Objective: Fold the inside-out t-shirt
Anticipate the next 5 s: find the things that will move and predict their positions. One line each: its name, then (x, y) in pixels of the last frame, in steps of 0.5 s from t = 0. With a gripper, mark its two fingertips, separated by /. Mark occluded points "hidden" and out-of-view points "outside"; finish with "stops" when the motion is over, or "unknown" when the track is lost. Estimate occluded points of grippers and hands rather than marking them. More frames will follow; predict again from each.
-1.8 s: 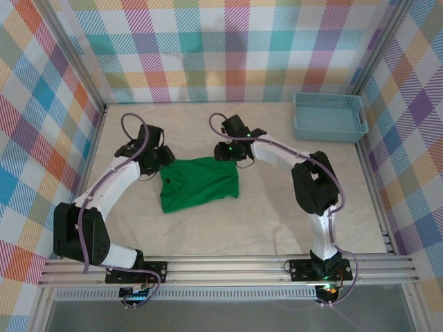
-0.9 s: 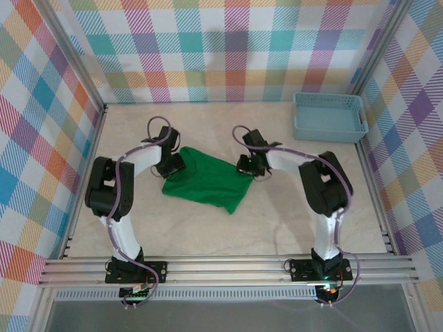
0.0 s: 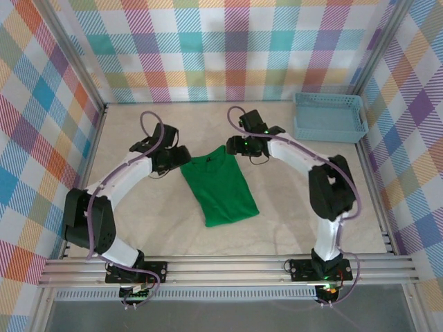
green t-shirt: (219, 187) (219, 187) (223, 187) (223, 185) (222, 185) (223, 186) (218, 148) (215, 122) (224, 174) (225, 184) (225, 185)
robot's left gripper: (169, 166)/(186, 158) (186, 173)/(194, 168) (202, 158)/(202, 158) (195, 162)/(199, 160) (197, 162)/(201, 160) (201, 160)/(201, 160) (192, 135)/(192, 135) (190, 111)/(190, 110) (202, 178)/(202, 178) (202, 181)/(202, 180) (197, 185)/(200, 184)
robot's right gripper: (230, 149)/(245, 150) (224, 157)/(238, 156) (227, 158)/(240, 158) (228, 158)/(241, 158) (229, 160)/(234, 160) (234, 162)/(235, 162) (232, 136)/(233, 137) (229, 103)/(231, 104) (240, 167)/(241, 168) (243, 176)/(244, 176) (240, 171)/(248, 173)

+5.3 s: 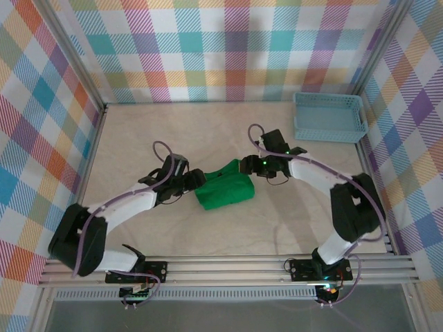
green t-shirt: (224, 185) (223, 186) (223, 187) (224, 187) (226, 187) (213, 179) (211, 178) (187, 159) (152, 141) (136, 135) (133, 136)
robot's left gripper: (188, 185)/(202, 178) (201, 201)/(211, 198) (199, 204)/(207, 201) (191, 194)/(208, 186) (198, 194)/(208, 189) (172, 172)/(189, 164) (203, 179)/(228, 177) (180, 166)/(202, 166) (145, 137)/(167, 137) (123, 139)/(145, 140) (125, 159)/(150, 152)
robot's right gripper: (242, 170)/(255, 172) (242, 192)/(253, 193) (247, 197)/(255, 198) (243, 172)/(258, 174) (244, 179)/(251, 181) (234, 168)/(247, 172) (254, 173)/(273, 176) (268, 177)/(290, 181) (277, 181)/(300, 185) (277, 180)/(301, 184) (288, 160)/(314, 163)

